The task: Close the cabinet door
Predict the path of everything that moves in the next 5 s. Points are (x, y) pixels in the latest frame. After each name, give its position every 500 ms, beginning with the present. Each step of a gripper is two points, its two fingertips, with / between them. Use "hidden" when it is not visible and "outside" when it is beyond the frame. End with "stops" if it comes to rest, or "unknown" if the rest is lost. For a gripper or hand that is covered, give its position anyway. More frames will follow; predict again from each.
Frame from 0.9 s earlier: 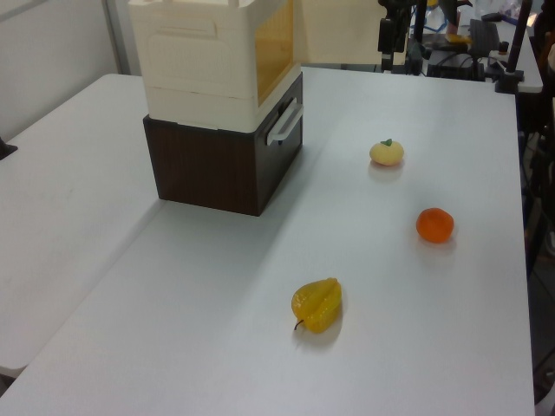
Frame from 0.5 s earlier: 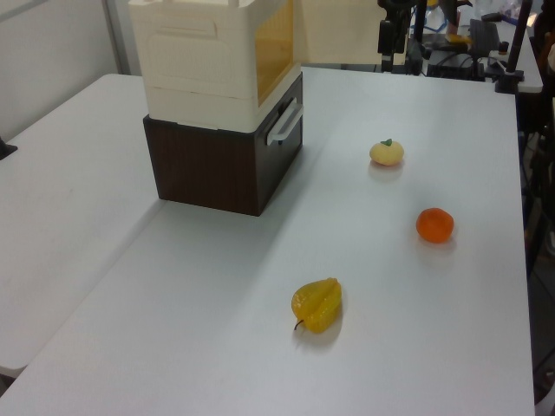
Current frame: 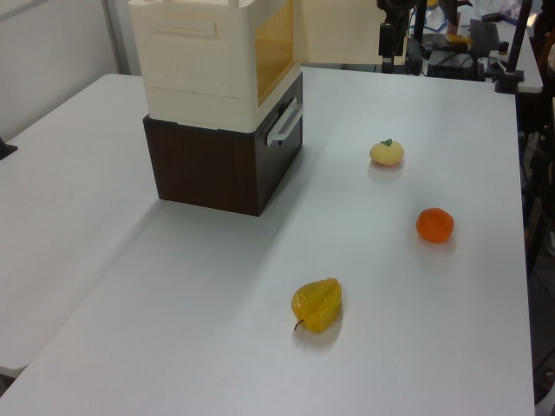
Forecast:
cream cabinet door: (355, 30) (355, 30) (355, 30) (355, 30) (355, 30) (355, 30) (354, 33) (346, 40) (319, 49) (288, 50) (278, 49)
gripper: (397, 56)/(387, 73) (392, 70)/(390, 74) (389, 63)/(389, 63) (381, 12)/(381, 12) outside outside (374, 4)/(374, 4) (357, 13)/(357, 13) (331, 34)/(331, 34) (290, 44)/(290, 44) (273, 43)/(273, 43)

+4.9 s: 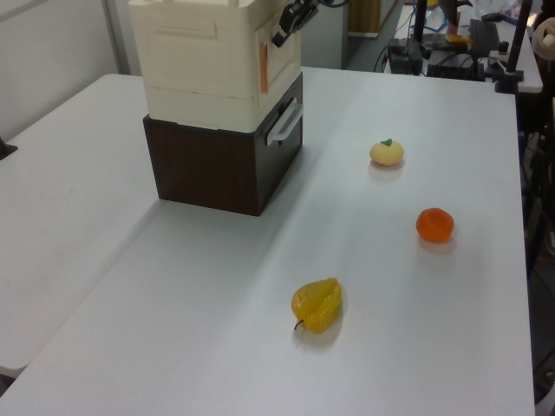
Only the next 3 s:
gripper: (275, 43)/(275, 43) (272, 43)/(272, 43) (277, 53)/(277, 53) (325, 77)/(325, 77) (374, 75)/(374, 75) (394, 77)/(394, 77) (397, 67)/(392, 80)

